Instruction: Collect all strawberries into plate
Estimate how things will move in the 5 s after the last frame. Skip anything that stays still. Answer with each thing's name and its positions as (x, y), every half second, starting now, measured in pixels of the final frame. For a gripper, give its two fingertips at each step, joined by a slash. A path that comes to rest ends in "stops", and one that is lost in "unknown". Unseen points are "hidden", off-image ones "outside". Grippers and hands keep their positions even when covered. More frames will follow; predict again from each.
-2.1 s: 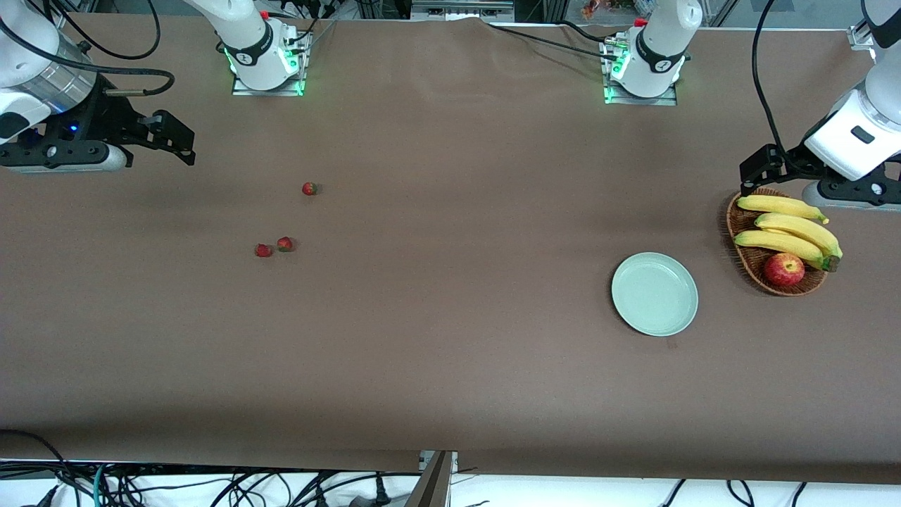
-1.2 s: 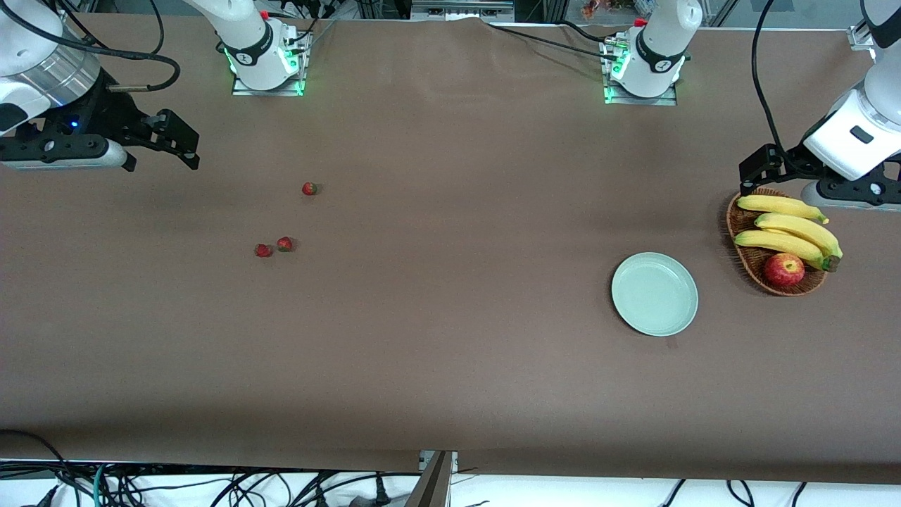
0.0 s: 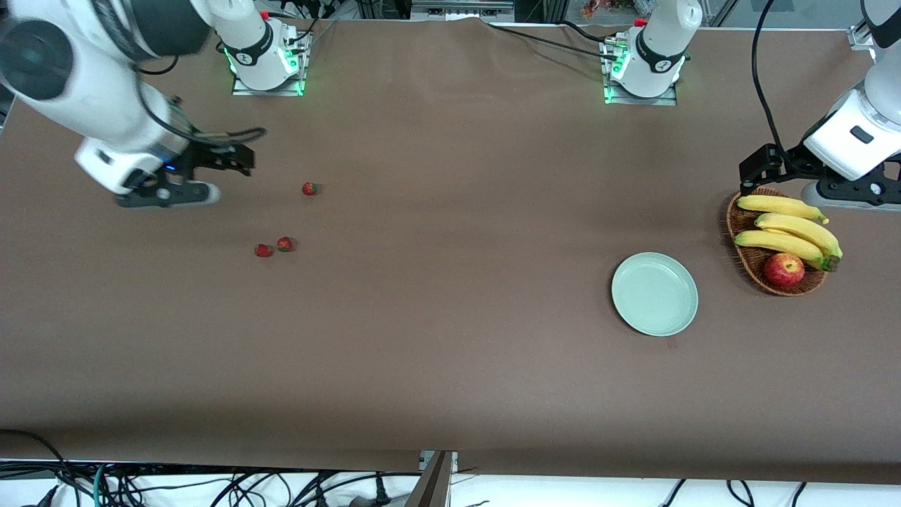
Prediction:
robot's right gripper: (192, 174)/(243, 171) (276, 180)/(316, 181) (293, 184)/(328, 186) (301, 189)/(329, 190) (305, 189)/(324, 190) (315, 191)/(320, 192) (329, 198)/(332, 198) (304, 194)/(326, 195) (279, 193)/(305, 194) stops

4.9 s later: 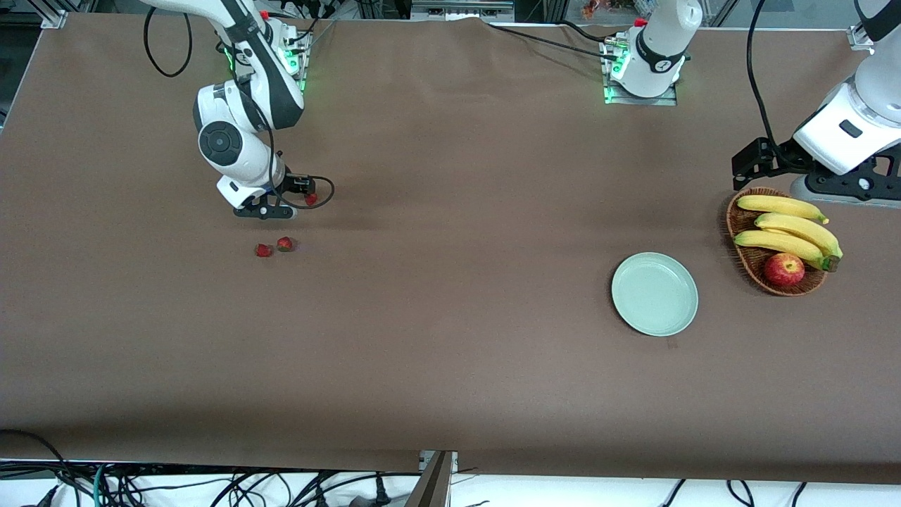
red strawberry: (310, 199) (310, 199) (310, 199) (393, 208) (518, 232) (563, 233) (602, 251) (619, 255) (618, 256) (616, 260) (615, 263)
robot's left gripper: (737, 185)/(796, 191) (737, 185)/(796, 191) (735, 185)/(795, 191) (733, 182)/(792, 187) (732, 181)/(791, 187) (732, 181)/(791, 187) (720, 189)/(776, 195) (653, 235)/(698, 242) (601, 255)/(640, 253) (598, 245)/(634, 239) (597, 254)/(627, 249)
robot's right gripper: (279, 192)/(306, 193) (290, 198)/(315, 199) (301, 198)/(313, 199) (394, 211)/(406, 213) (525, 234)/(536, 238) (566, 226)/(575, 229) (548, 238)/(572, 248) (456, 263)/(491, 275) (343, 266)/(380, 271) (297, 256)/(333, 258) (266, 241)/(301, 241)

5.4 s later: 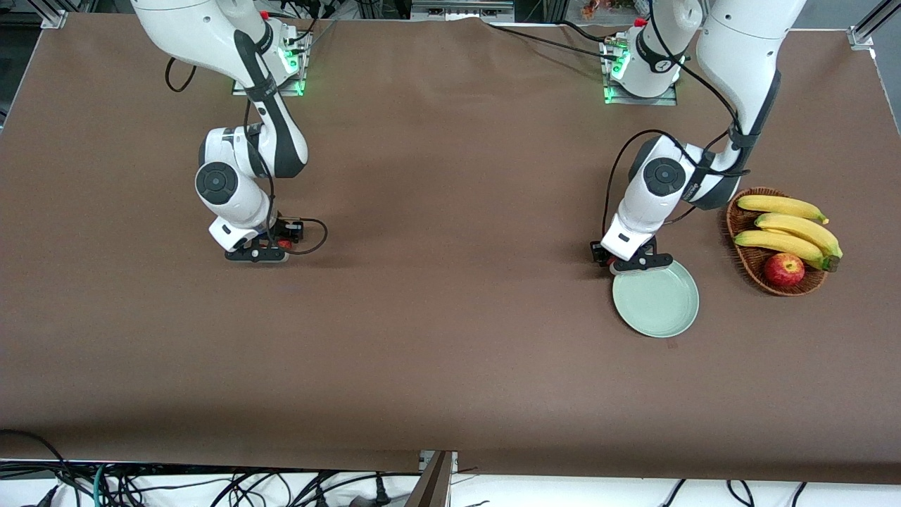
red strawberry: (614, 266) hidden hidden hidden hidden hidden (648, 279) (648, 279) (648, 279) (648, 279) hidden
red strawberry: (284, 244) (287, 246) (380, 260) (477, 240) (528, 236) (535, 239) (535, 239) hidden hidden hidden hidden
red strawberry: hidden hidden (263, 251) (263, 251) (263, 251) (263, 251) hidden (263, 251) (264, 252) (309, 256) (419, 262)
robot's left gripper: (600, 263)/(619, 260) (608, 262)/(622, 260) (627, 263)/(643, 261) (642, 280)/(659, 278) (636, 284)/(674, 281) (610, 262)/(650, 259) (540, 246)/(577, 237) (517, 237)/(551, 227) (530, 237)/(547, 233) (575, 249)/(590, 246) (637, 267)/(653, 269)
robot's right gripper: (271, 239)/(295, 239) (281, 251)/(294, 251) (376, 262)/(389, 264) (484, 242)/(496, 246) (468, 242)/(496, 252) (370, 263)/(404, 269) (263, 265)/(296, 263) (241, 253)/(272, 250) (253, 251)/(269, 249) (286, 260)/(299, 259) (414, 261)/(427, 263)

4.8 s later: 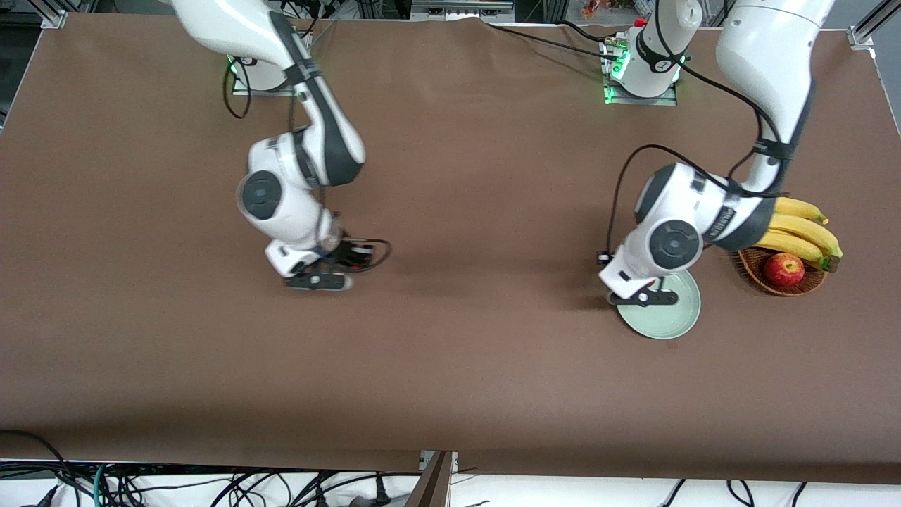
red strawberry: (356, 261) (459, 260) (494, 257) (491, 258) hidden hidden hidden hidden hidden (655, 306) (654, 309)
robot's left gripper: (612, 260)/(628, 259) (640, 274)/(655, 279) (632, 275)/(667, 289) (561, 262)/(601, 264) (481, 254)/(516, 244) (479, 260)/(506, 252) (490, 262)/(501, 259) (561, 269)/(574, 268) (635, 286)/(648, 292) (648, 298)/(666, 312) (662, 287)/(697, 315)
robot's right gripper: (349, 265)/(362, 266) (465, 255)/(478, 259) (469, 251)/(496, 263) (368, 251)/(408, 262) (283, 214)/(329, 216) (176, 154)/(228, 150) (149, 154)/(202, 148) (153, 169)/(206, 163) stops

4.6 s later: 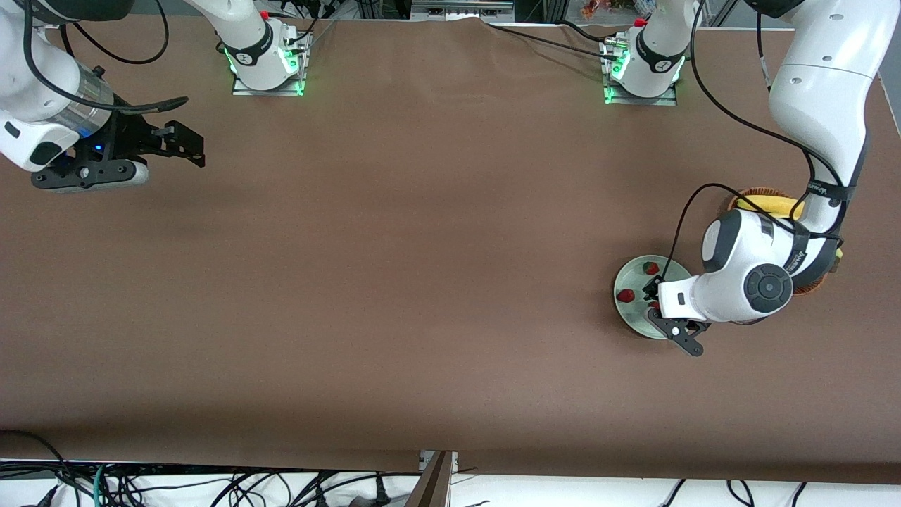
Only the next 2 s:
robot's left gripper: (648, 297)/(670, 315) (674, 278)/(713, 307) (725, 235)/(775, 263) (744, 198)/(801, 212) unknown

